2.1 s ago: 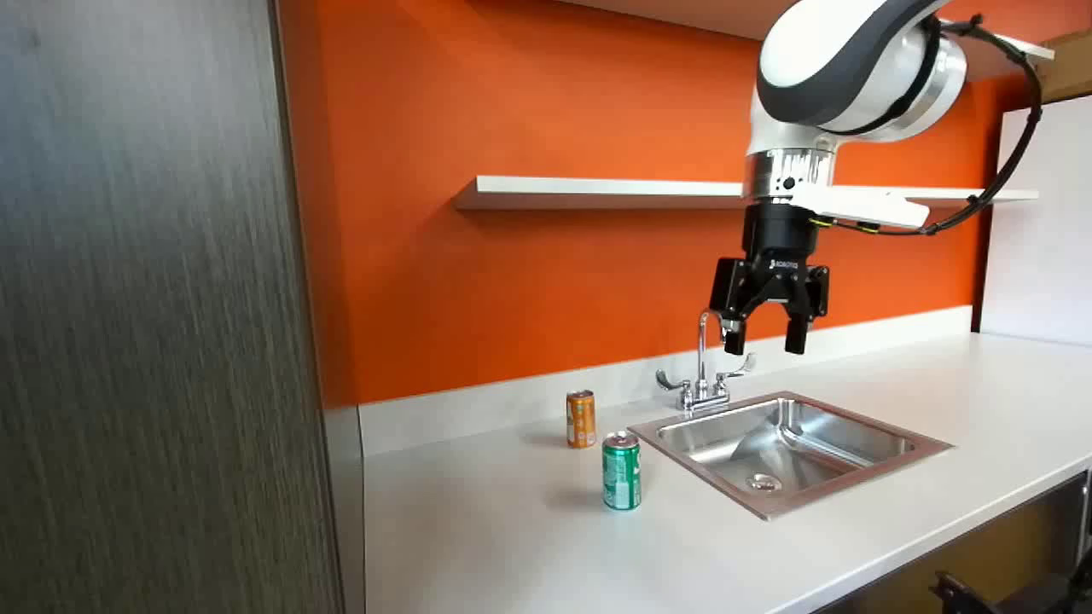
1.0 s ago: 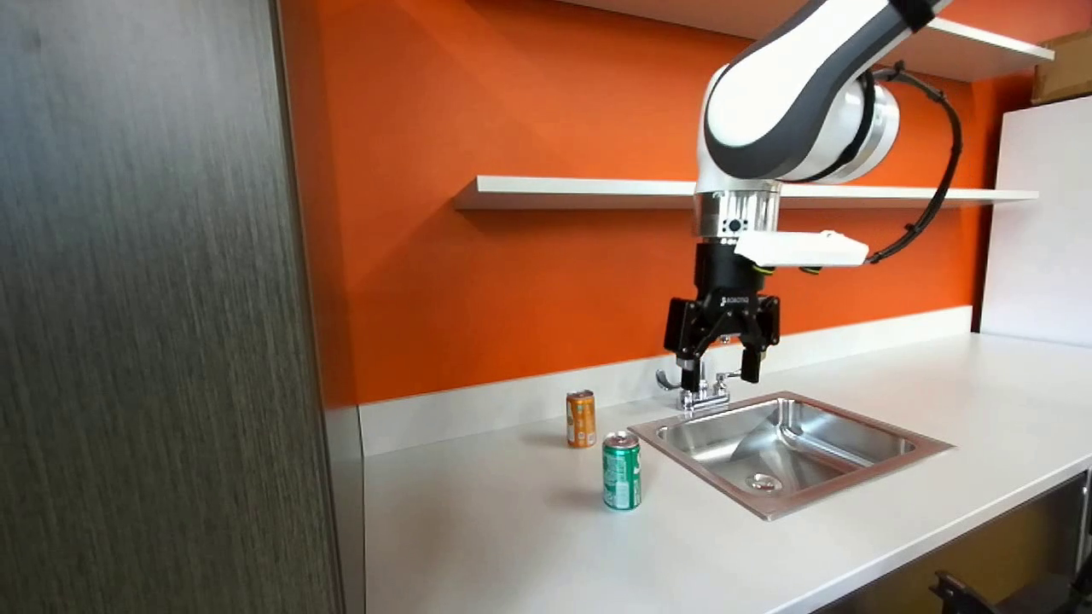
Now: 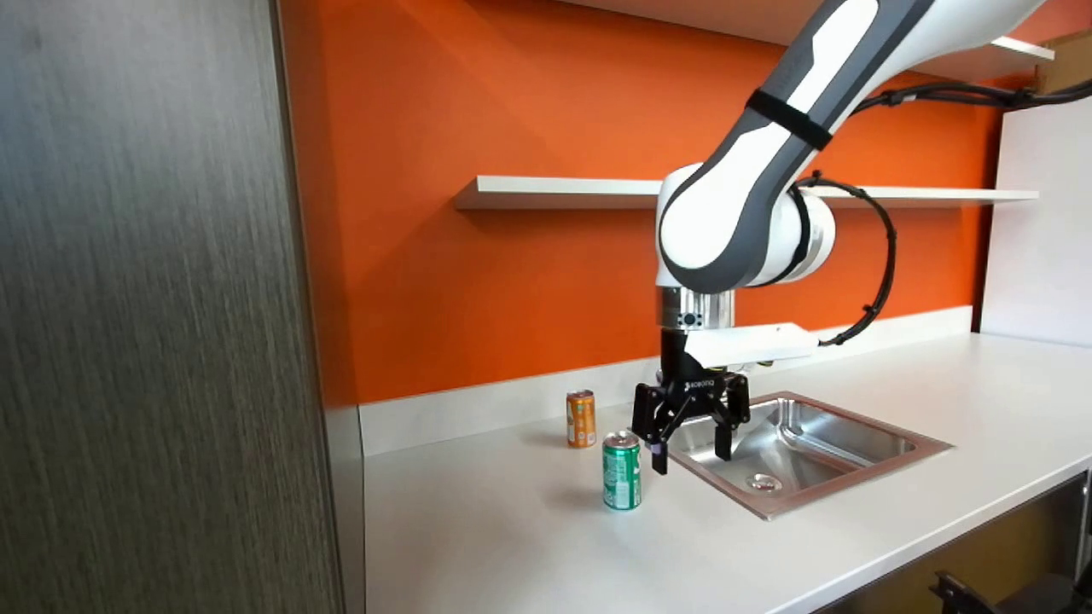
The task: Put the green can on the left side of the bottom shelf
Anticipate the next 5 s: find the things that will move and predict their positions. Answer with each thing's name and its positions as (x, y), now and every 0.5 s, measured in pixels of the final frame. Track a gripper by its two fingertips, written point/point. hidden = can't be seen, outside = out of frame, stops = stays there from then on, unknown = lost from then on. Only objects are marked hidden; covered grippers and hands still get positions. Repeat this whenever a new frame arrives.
green soda can: (621, 471) (621, 471) (621, 471) (621, 471) (621, 471) (621, 471) (621, 471) (621, 471) (621, 471) (620, 466) (630, 445)
gripper: (719, 455)/(664, 470) (705, 484)/(651, 500) (683, 489)/(629, 503) (672, 480)/(619, 493) (664, 474)/(612, 483) (656, 464)/(604, 470) (650, 456)/(598, 461) (648, 454)/(596, 459) (637, 459)/(600, 462) (636, 458)/(601, 462) (640, 432)/(606, 436)

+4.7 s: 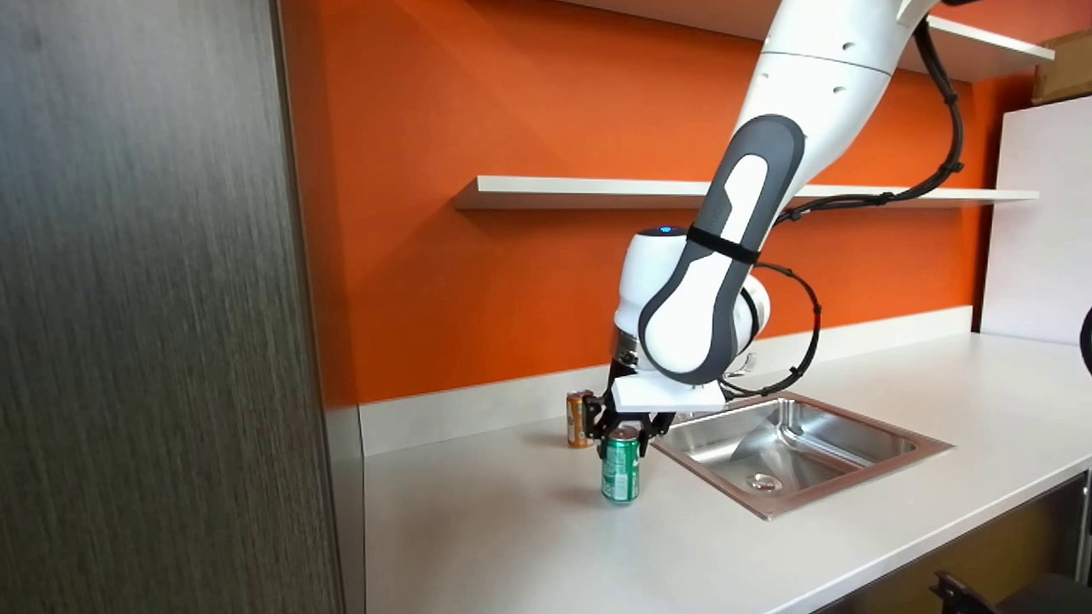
green soda can: (621, 464) (634, 435) (646, 392) (654, 340) (646, 260) (631, 203) (615, 145) (599, 102) (587, 117) (578, 130) (563, 138)
gripper: (637, 452)/(602, 456) (647, 422)/(612, 427) (669, 392)/(628, 396) (675, 329)/(633, 330) (667, 243)/(625, 241) (652, 154)/(610, 147) (642, 95)/(602, 86) (619, 93)/(582, 88) (605, 109)/(571, 107) (596, 120)/(564, 119) (579, 128)/(547, 128)

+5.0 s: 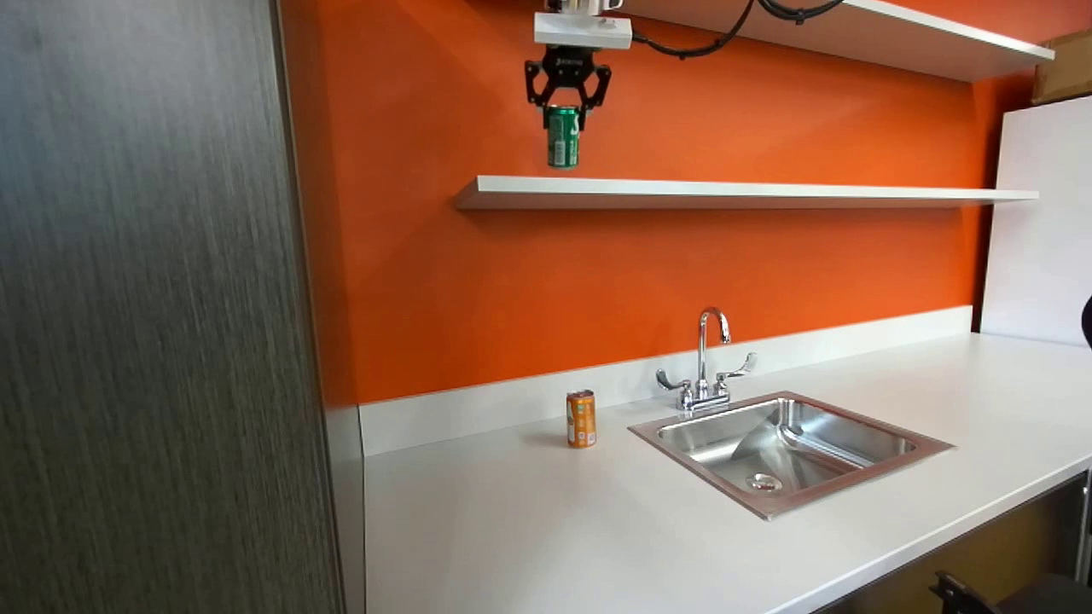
gripper: (579, 128)/(547, 128) (577, 137)/(546, 136) (577, 142)/(546, 142) (583, 142)/(545, 142) (589, 141)/(543, 141) (589, 139)/(542, 137) (603, 130)/(555, 129) (628, 132)/(576, 132) (672, 159)/(625, 165) (713, 209)/(671, 218) (747, 280)/(705, 289)

